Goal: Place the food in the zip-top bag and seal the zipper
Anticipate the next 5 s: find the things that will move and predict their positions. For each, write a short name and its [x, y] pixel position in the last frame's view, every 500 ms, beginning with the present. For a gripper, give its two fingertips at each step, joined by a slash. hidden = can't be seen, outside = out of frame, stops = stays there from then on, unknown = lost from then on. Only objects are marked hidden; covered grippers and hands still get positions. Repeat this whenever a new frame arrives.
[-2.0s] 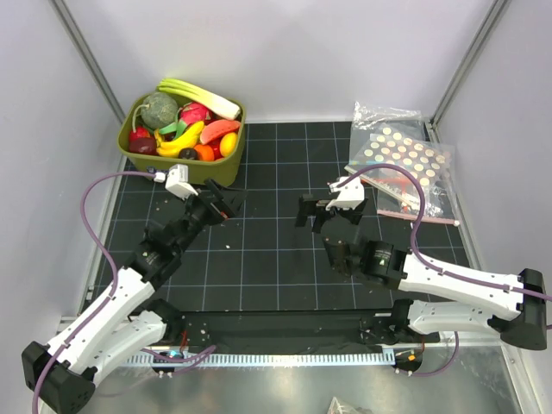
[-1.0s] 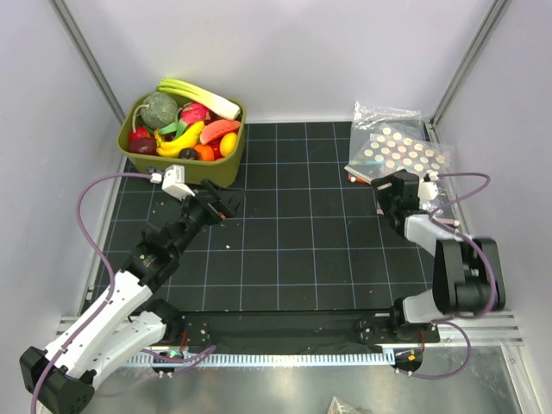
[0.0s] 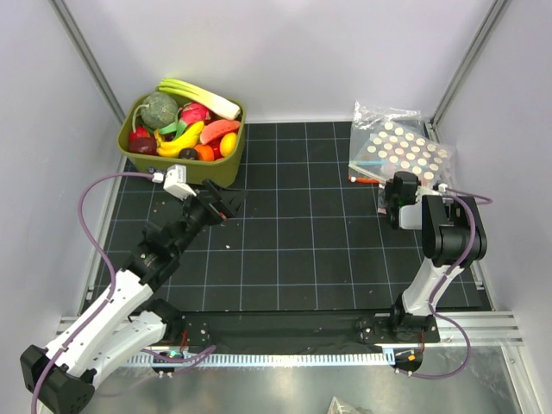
clear zip bag with white dots: [403, 156] [387, 165] [333, 185] [313, 199] [309, 202] [309, 202] [309, 201] [310, 193] [286, 177] [298, 190] [314, 187]
robot's left gripper: [223, 197]/[245, 190] [227, 198]/[248, 191] [245, 196]/[267, 194] [279, 206]/[301, 216] [274, 195]/[297, 207] [279, 201]/[300, 214] [293, 204]/[296, 206] [284, 202]/[284, 202] [275, 196]/[275, 196] [286, 205]/[286, 205] [282, 200]/[296, 205]
robot's right gripper: [393, 181]/[393, 183] [380, 170]/[380, 170] [346, 174]/[346, 174] [325, 190]/[325, 190] [318, 192]/[318, 192] [314, 195]/[314, 195] [312, 196]/[312, 196] [298, 197]/[311, 200] [294, 199]/[308, 202] [299, 196]/[313, 199] [320, 187]/[320, 187]

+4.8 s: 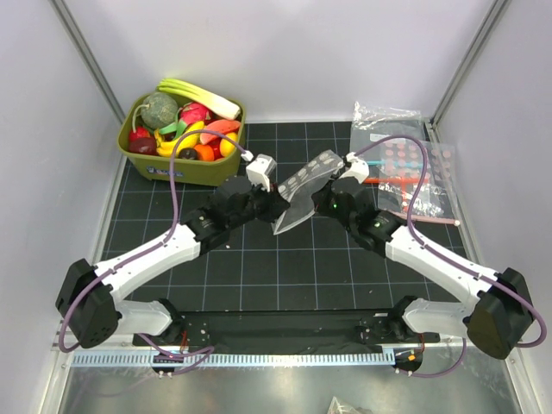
clear zip bag with white dots: [307, 188] [325, 185] [329, 181] [314, 185] [301, 189] [300, 193] [298, 199] [295, 204] [291, 202] [287, 196] [301, 193]
robot's left gripper: [286, 202]/[289, 203] [278, 201]/[297, 209] [274, 200]/[296, 208] [273, 204]/[295, 210] [249, 200]/[275, 202] [261, 201]/[284, 205] [266, 202]/[288, 207] [274, 202]/[277, 202] [276, 205]/[276, 205] [272, 201]/[272, 201] [283, 214]/[283, 214]
robot's right gripper: [314, 196]/[314, 196] [328, 175]/[328, 175] [309, 193]/[309, 193] [301, 194]/[301, 194] [296, 199]/[296, 199] [293, 196]/[293, 196] [287, 202]/[287, 202] [286, 200]/[286, 200] [283, 201]/[293, 198] [287, 209]/[287, 209] [308, 196]/[308, 196]

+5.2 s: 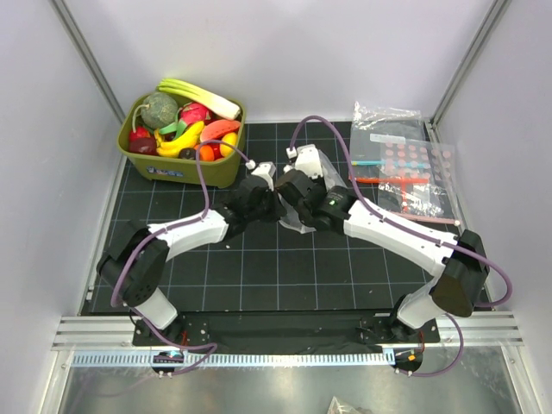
yellow banana bunch: [180, 141] [180, 141] [180, 141] [180, 141] [180, 141] [180, 141] [179, 141] [176, 140] [174, 136] [197, 129] [252, 146]
robot's left gripper: [285, 211]/[285, 211] [278, 208]/[288, 208] [271, 200]/[289, 202] [244, 192]/[269, 190] [207, 139]/[238, 129] [178, 124]/[211, 126] [173, 117]/[202, 126] [183, 139]/[197, 143] [181, 121]/[190, 123] [203, 123]/[211, 121] [259, 137]/[263, 135]
robot's right gripper: [313, 193]/[313, 193] [320, 189]/[320, 189] [311, 196]/[311, 196] [318, 194]/[318, 194] [323, 193]/[323, 193] [319, 195]/[319, 195] [319, 195]/[319, 195] [319, 194]/[319, 194] [319, 194]/[319, 194] [317, 195]/[317, 195] [304, 201]/[304, 201]

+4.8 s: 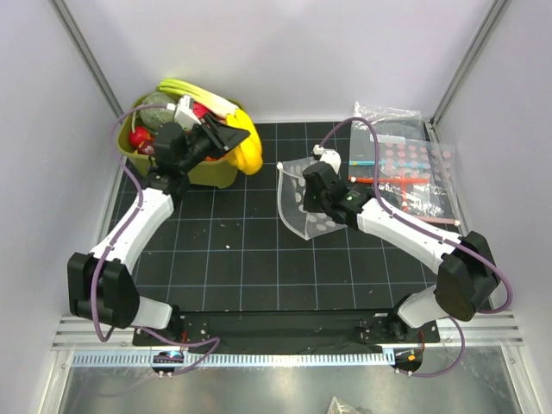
clear zip bag with white dots: [310, 199] [310, 203] [311, 203] [306, 195] [296, 198] [301, 205] [314, 211] [322, 209] [317, 205] [336, 204] [331, 213]
yellow banana bunch: [243, 142] [271, 155] [291, 171] [290, 189] [284, 193] [293, 205] [309, 216] [321, 214] [319, 213] [352, 223] [342, 229]
robot's left gripper: [243, 135]/[248, 131] [270, 148]/[271, 147] [290, 163]/[289, 162] [291, 182]/[292, 182] [286, 190]/[289, 190] [279, 190]/[293, 196] [270, 190]/[290, 194] [295, 208]/[304, 211] [284, 191]/[284, 191] [294, 198]/[295, 199] [263, 194]/[290, 200]
robot's right gripper: [308, 201]/[308, 201] [304, 199]/[304, 199] [302, 197]/[302, 197] [305, 195]/[305, 195] [303, 194]/[303, 194] [304, 193]/[304, 193] [318, 191]/[318, 191] [328, 187]/[328, 187] [325, 190]/[325, 190] [342, 181]/[343, 181] [328, 196]/[328, 196]

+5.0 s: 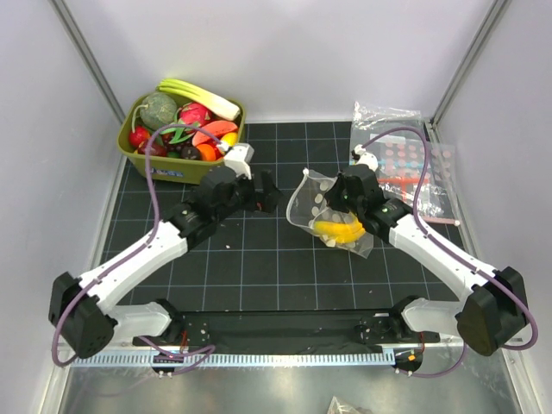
clear zip bag with white dots: [330, 214] [330, 214] [330, 214] [330, 214] [329, 215] [329, 214] [329, 214] [329, 214] [329, 212] [324, 212] [307, 213]
yellow banana bunch: [340, 229] [340, 229] [340, 229] [339, 230] [339, 230] [339, 230] [340, 229] [340, 229] [340, 228] [335, 228] [316, 228]
pink dragon fruit with green leaves: [191, 117] [191, 117] [191, 117] [191, 117] [190, 115] [187, 111] [185, 109] [216, 115] [279, 168] [292, 195] [289, 201]
olive green produce bin: [182, 140] [182, 140] [182, 140] [182, 140] [182, 136] [187, 130] stops
robot's left gripper: [252, 188]/[281, 192] [216, 158]/[242, 145] [180, 125]/[209, 115] [178, 126]/[207, 124] [179, 124]/[206, 125] [191, 128]/[197, 128] [181, 124]/[189, 123] [212, 134]/[219, 131] [270, 183]/[277, 183] [278, 215]/[284, 217] [275, 221]/[280, 223]
robot's right gripper: [327, 196]/[328, 196] [327, 195]/[327, 195] [324, 196]/[324, 196] [322, 197]/[322, 197] [321, 197]/[321, 197] [321, 197]/[321, 197] [323, 196]/[323, 196] [323, 196]/[323, 196] [325, 193]/[325, 193] [328, 191]/[329, 191] [303, 200]/[303, 200]

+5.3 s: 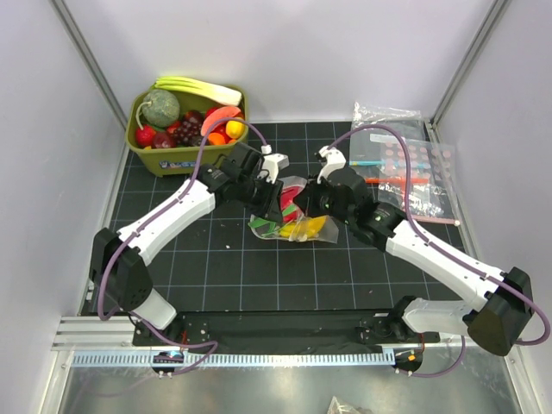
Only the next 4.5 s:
clear zip bag with white dots: [296, 213] [288, 218] [293, 222] [300, 222] [303, 221] stops
yellow banana bunch: [303, 228] [296, 235] [300, 239] [307, 240] [310, 239] stops
pink dragon fruit with green leaves: [286, 206] [280, 205] [288, 210] [298, 212] [304, 212] stops
robot's left gripper: [276, 217]/[282, 220] [276, 215]/[282, 218] [272, 204]/[289, 213] [230, 169]/[257, 170] [185, 116]/[216, 108] [156, 147]/[184, 142] [161, 154]/[178, 150] [166, 144]/[170, 143] [152, 146]/[178, 135] [160, 147]/[179, 138]
robot's right gripper: [295, 200]/[295, 200] [278, 210]/[278, 210] [304, 197]/[304, 197] [324, 192]/[325, 192] stops

